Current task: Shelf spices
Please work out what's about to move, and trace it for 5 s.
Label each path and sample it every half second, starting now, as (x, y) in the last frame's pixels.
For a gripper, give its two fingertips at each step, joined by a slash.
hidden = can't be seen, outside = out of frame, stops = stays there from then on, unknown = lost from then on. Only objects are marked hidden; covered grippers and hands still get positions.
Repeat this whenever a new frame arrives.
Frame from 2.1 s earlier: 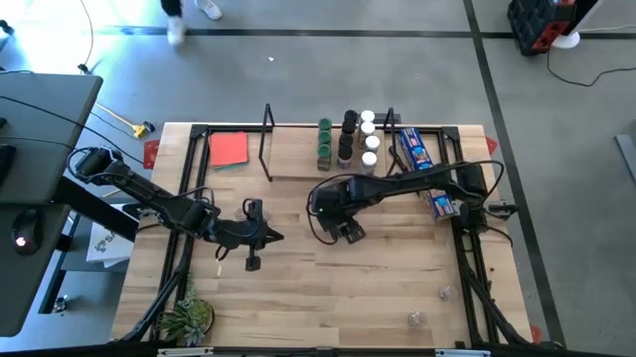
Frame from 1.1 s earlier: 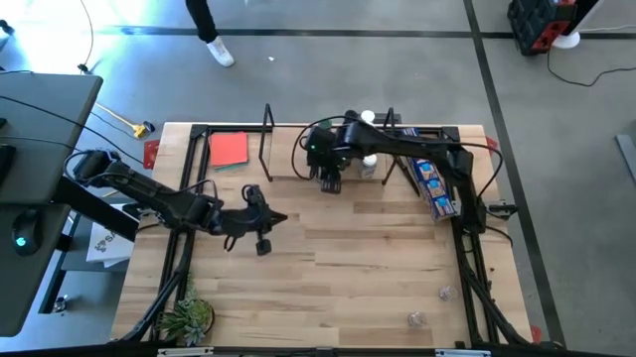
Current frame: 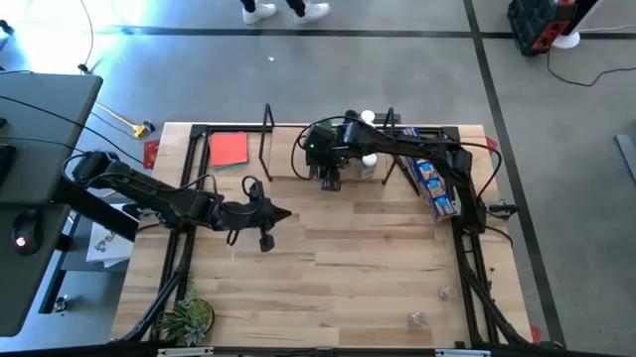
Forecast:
robot's left gripper: (291, 212)/(292, 213) (291, 214)/(292, 215) (291, 214)/(292, 215) (292, 216)/(292, 217) (292, 216)/(292, 217) (292, 216)/(292, 217) (292, 217)/(292, 218) (292, 218)/(292, 218) (289, 222)/(289, 222) (234, 223)/(236, 228) (238, 209)/(245, 224)
robot's right gripper: (323, 174)/(323, 161) (323, 169)/(324, 155) (323, 170)/(323, 156) (323, 172)/(323, 159) (323, 172)/(323, 159) (323, 173)/(323, 156) (323, 172)/(322, 154) (323, 167)/(322, 149) (333, 188)/(332, 168) (333, 221)/(336, 202) (345, 215)/(347, 197)

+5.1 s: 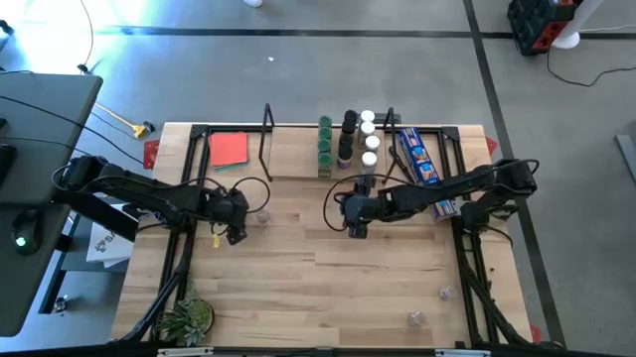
robot's left gripper: (238, 210)/(245, 225) (248, 211)/(253, 219) (258, 195)/(263, 204) (295, 127)/(301, 135) (295, 123)/(301, 132) (294, 118)/(302, 130) (295, 147)/(298, 163) (254, 212)/(259, 226) (264, 206)/(269, 221) (269, 211)/(271, 222) (292, 165)/(297, 174)
robot's right gripper: (344, 213)/(347, 195) (344, 209)/(348, 190) (358, 201)/(362, 183) (364, 209)/(371, 192) (365, 208)/(374, 191) (364, 206)/(373, 189) (360, 201)/(369, 183) (356, 198)/(364, 180) (353, 194)/(361, 176) stops

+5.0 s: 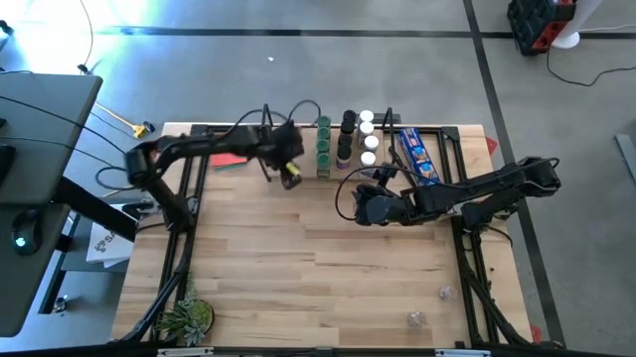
robot's left gripper: (292, 165)/(297, 174) (293, 147)/(299, 158) (292, 138)/(299, 151) (299, 154)/(306, 169) (300, 172)/(305, 188) (298, 170)/(304, 185) (300, 163)/(306, 178) (266, 152)/(276, 165) (230, 139)/(245, 149) (221, 135)/(236, 145) (226, 138)/(242, 148)
robot's right gripper: (352, 191)/(360, 173) (352, 191)/(360, 173) (352, 191)/(360, 173) (371, 242)/(366, 222) (391, 314)/(381, 294) (419, 331)/(411, 310) (408, 321)/(406, 308) (333, 227)/(332, 216) (292, 188)/(290, 177) (289, 169)/(290, 160) (290, 165)/(292, 153)

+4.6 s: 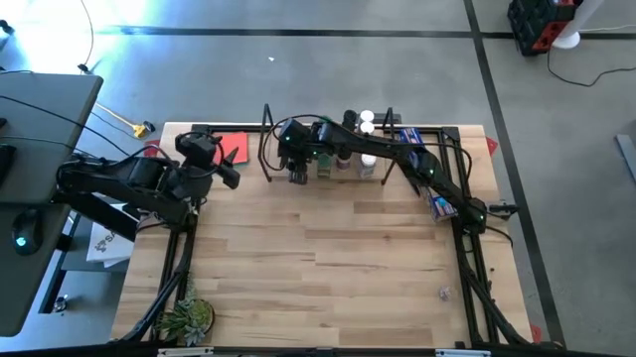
clear pink spice jar: (446, 293) (446, 293) (446, 293) (446, 293) (446, 293) hidden hidden hidden hidden hidden (291, 221)
robot's left gripper: (222, 136)/(237, 146) (226, 138)/(242, 148) (228, 139)/(243, 150) (239, 157)/(252, 169) (249, 186)/(260, 200) (257, 194)/(265, 209) (260, 201)/(267, 217) (260, 203)/(267, 219) (260, 207)/(266, 223) (261, 208)/(266, 224) (266, 229)/(271, 245)
robot's right gripper: (289, 168)/(290, 158) (290, 165)/(292, 153) (290, 159)/(291, 151) (331, 219)/(329, 212) (384, 328)/(385, 319) (447, 319)/(447, 300) (455, 301)/(448, 280) (455, 300)/(452, 289) (365, 280)/(368, 270) (303, 242)/(309, 225) (346, 262)/(352, 242)

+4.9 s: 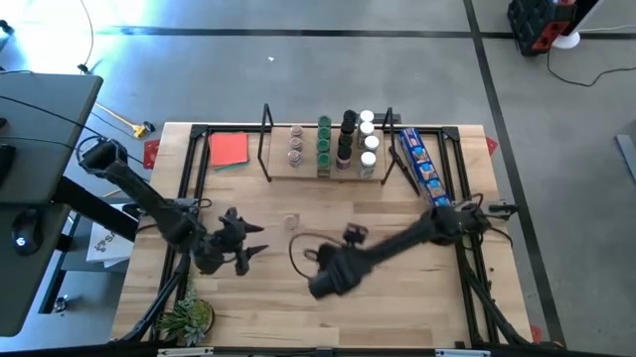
robot's left gripper: (264, 229)/(268, 245) (285, 219)/(291, 233) (298, 211)/(304, 224) (305, 203)/(309, 213) (297, 165)/(304, 174) (297, 163)/(304, 174) (276, 211)/(271, 223) (279, 219)/(268, 225) (287, 211)/(278, 217) (264, 197)/(267, 210) (270, 189)/(274, 202)
robot's right gripper: (343, 256)/(349, 236) (351, 277)/(362, 260) (349, 275)/(361, 258) (349, 276)/(361, 259) (347, 275)/(360, 258) (347, 275)/(360, 258) (345, 272)/(358, 255) (342, 273)/(355, 256) (343, 279)/(356, 261) stops

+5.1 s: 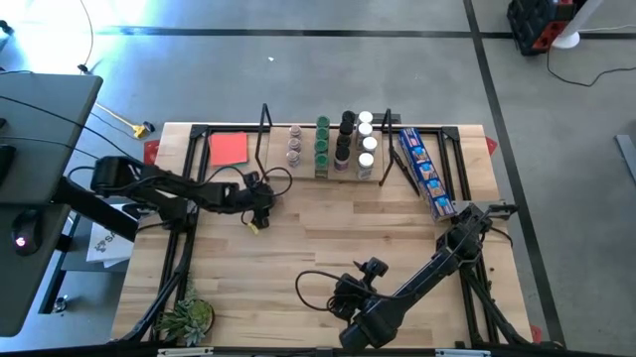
clear pink spice jar: hidden (276, 194) (297, 197) (316, 205) (334, 212) (343, 220) hidden hidden hidden (347, 240) (344, 237)
robot's left gripper: (271, 192)/(273, 205) (273, 198)/(274, 206) (281, 203)/(282, 208) (288, 214)/(290, 227) (316, 215)/(317, 226) (340, 238)/(336, 248) (327, 237)/(325, 248) (321, 242)/(318, 253) (327, 238)/(325, 250) (327, 239)/(325, 250) (328, 232)/(327, 241)
robot's right gripper: (341, 279)/(354, 261) (341, 279)/(354, 261) (341, 280)/(354, 262) (347, 278)/(361, 262) (354, 259)/(369, 247) (358, 250)/(370, 235) (364, 240)/(372, 224) (356, 244)/(364, 227) (347, 245)/(354, 228) (344, 244)/(353, 230) (339, 239)/(345, 227)

